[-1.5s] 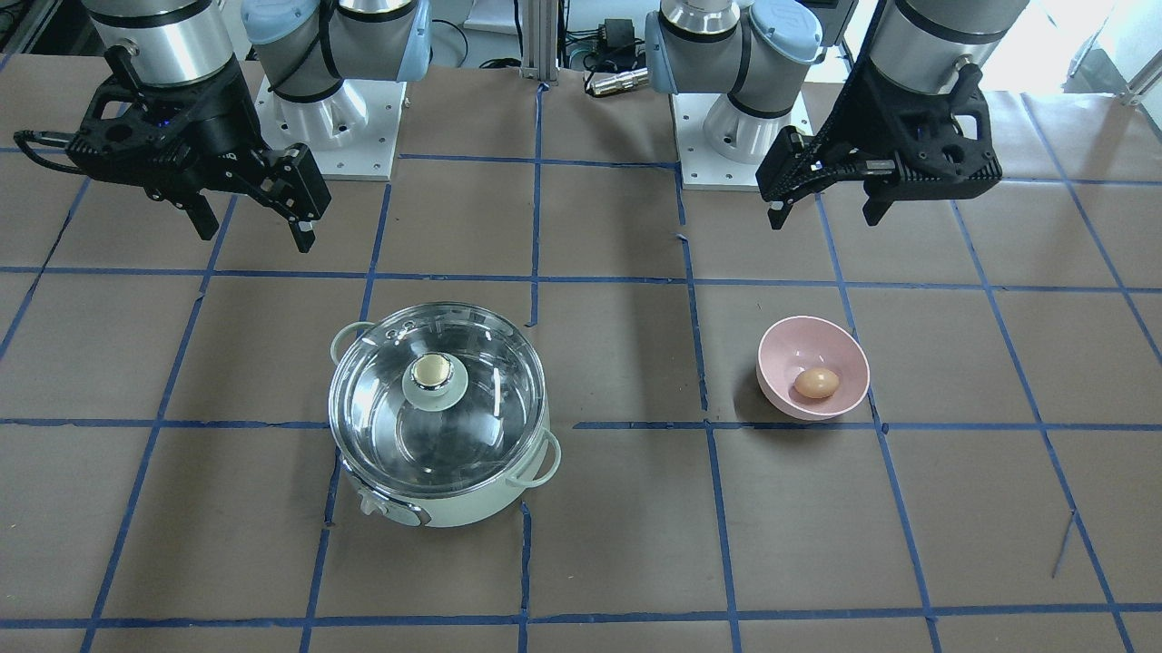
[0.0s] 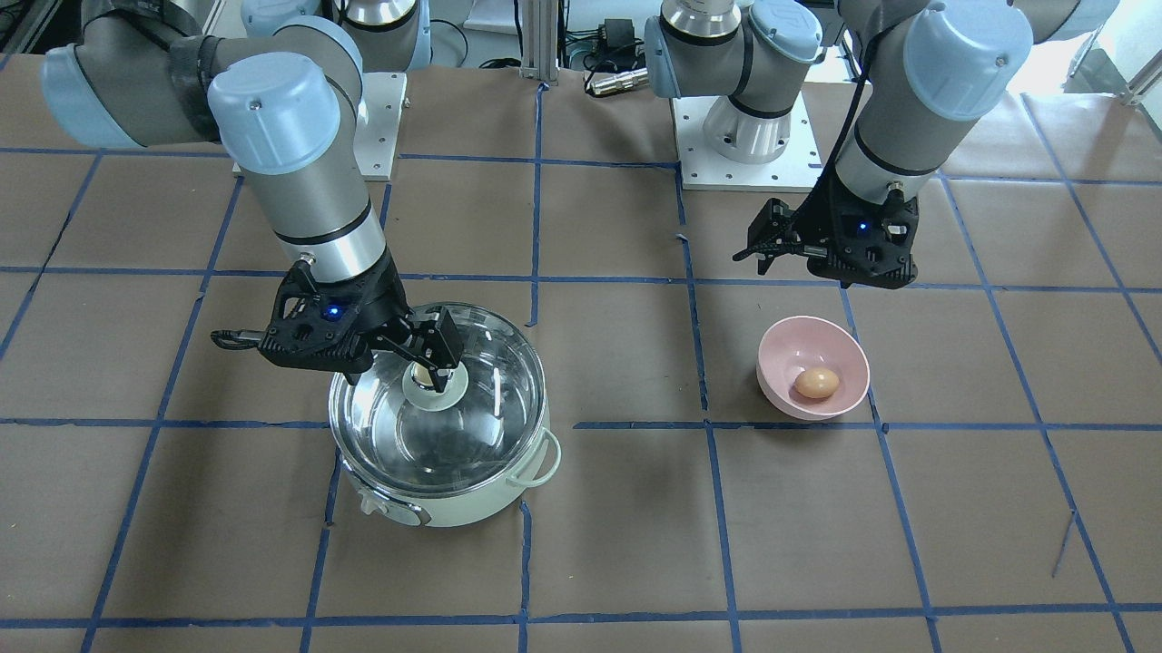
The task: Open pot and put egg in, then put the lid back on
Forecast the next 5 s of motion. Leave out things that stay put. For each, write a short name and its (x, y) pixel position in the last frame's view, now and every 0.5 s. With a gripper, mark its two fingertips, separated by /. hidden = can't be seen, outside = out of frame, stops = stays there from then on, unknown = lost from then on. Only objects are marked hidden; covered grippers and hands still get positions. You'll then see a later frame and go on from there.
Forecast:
glass pot lid: (436, 395) (435, 395) (435, 395) (434, 395) (432, 395) (429, 394) (384, 373) (319, 344) (254, 315) stops
robot's left gripper: (836, 282)/(760, 269) (843, 312)/(775, 291) (850, 342)/(789, 318) (849, 359)/(792, 327) (841, 370)/(789, 329) (833, 379)/(790, 332) (830, 387)/(791, 336) (823, 387)/(790, 335) (821, 388)/(790, 335) (821, 398)/(792, 344) (812, 401)/(784, 347)
robot's right gripper: (440, 382)/(361, 376) (463, 376)/(386, 372) (459, 378)/(385, 373) (451, 379)/(397, 375) (448, 380)/(399, 376) (445, 380)/(403, 377) (431, 381)/(386, 377) (347, 359)/(297, 352) (257, 295)/(207, 287) stops

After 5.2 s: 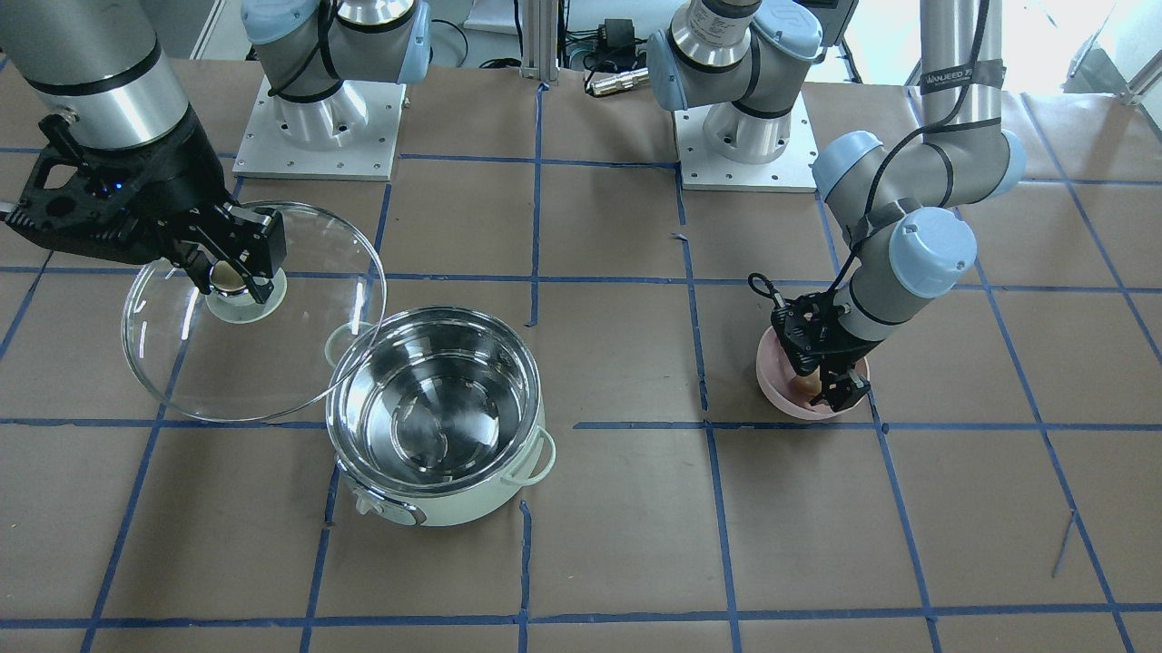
brown egg: (808, 381) (807, 381) (806, 381) (807, 381) (808, 381) (806, 380) (804, 379) (804, 377) (808, 374) (811, 358) (808, 343)
robot's left gripper: (810, 402)/(784, 347) (812, 407)/(791, 351) (811, 407)/(791, 351) (812, 407)/(792, 351) (813, 408)/(792, 355) (811, 402)/(795, 364) (807, 398)/(795, 367) (806, 397)/(794, 368) (811, 396)/(799, 367) (817, 377)/(803, 349) (813, 362)/(789, 334)

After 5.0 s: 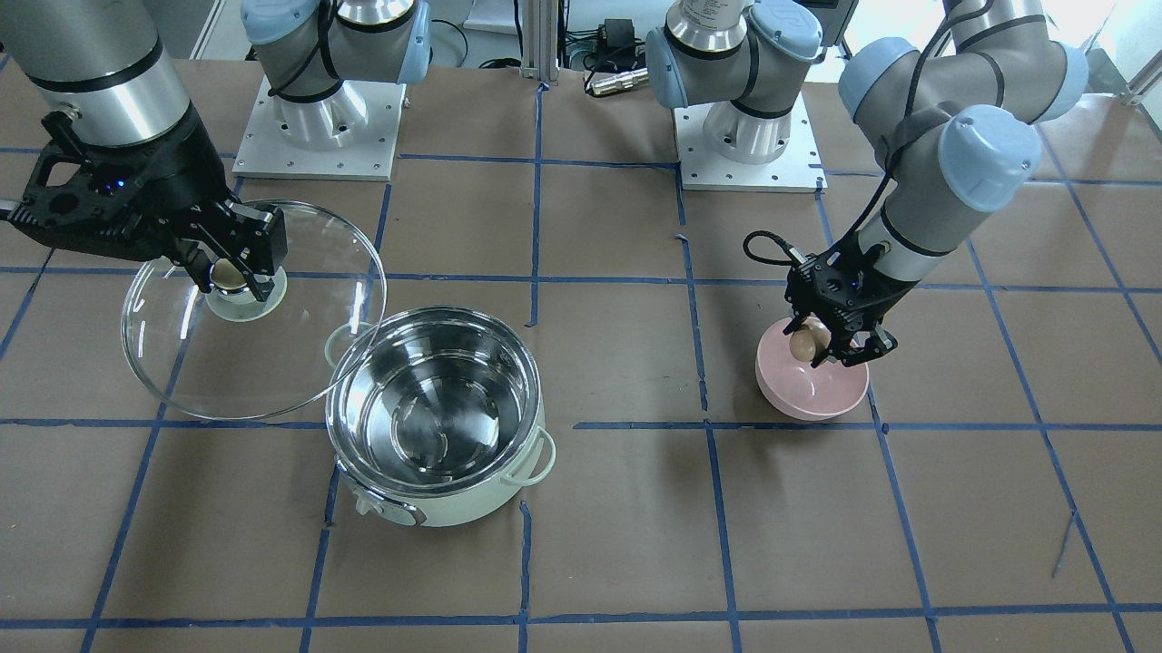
glass pot lid: (254, 310) (257, 309) (259, 309) (261, 308) (261, 308) (275, 316) (337, 349) (398, 381) (427, 386) (445, 390) (439, 392)
brown egg: (806, 343) (700, 356) (593, 369) (530, 390) (486, 406) (450, 411) (427, 399) (405, 388) stops
robot's left gripper: (811, 363)/(786, 334) (732, 366)/(699, 341) (611, 374)/(572, 357) (535, 406)/(495, 392) (523, 405)/(475, 391) (566, 391)/(485, 376) (720, 326)/(640, 328) (818, 216)/(735, 219) (832, 191)/(747, 196) (840, 191)/(753, 193) (862, 197)/(774, 197)
robot's right gripper: (265, 291)/(216, 284) (268, 292)/(218, 284) (270, 288)/(220, 281) (272, 290)/(222, 283) (273, 290)/(223, 283) (271, 287)/(221, 281) (289, 293)/(240, 286) (412, 360)/(367, 353) (454, 372)/(411, 367) stops

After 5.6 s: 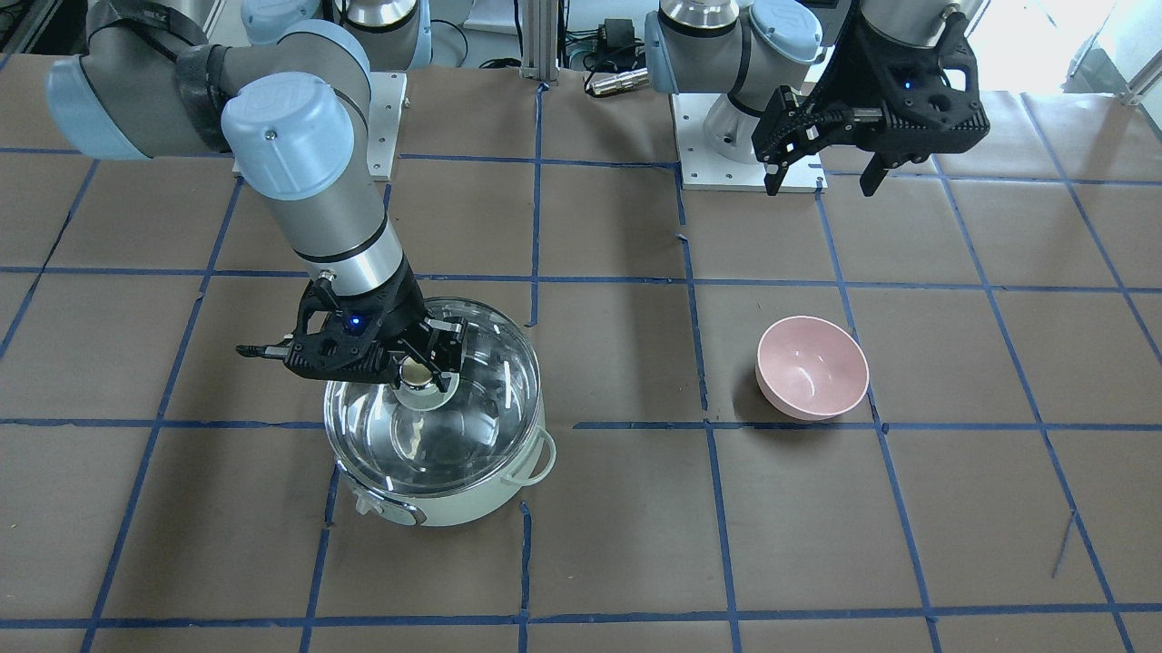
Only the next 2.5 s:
robot's right gripper: (444, 382)/(403, 379) (440, 383)/(399, 381) (445, 382)/(386, 378) (387, 375)/(304, 367) (306, 291)/(219, 279) (310, 270)/(223, 258)

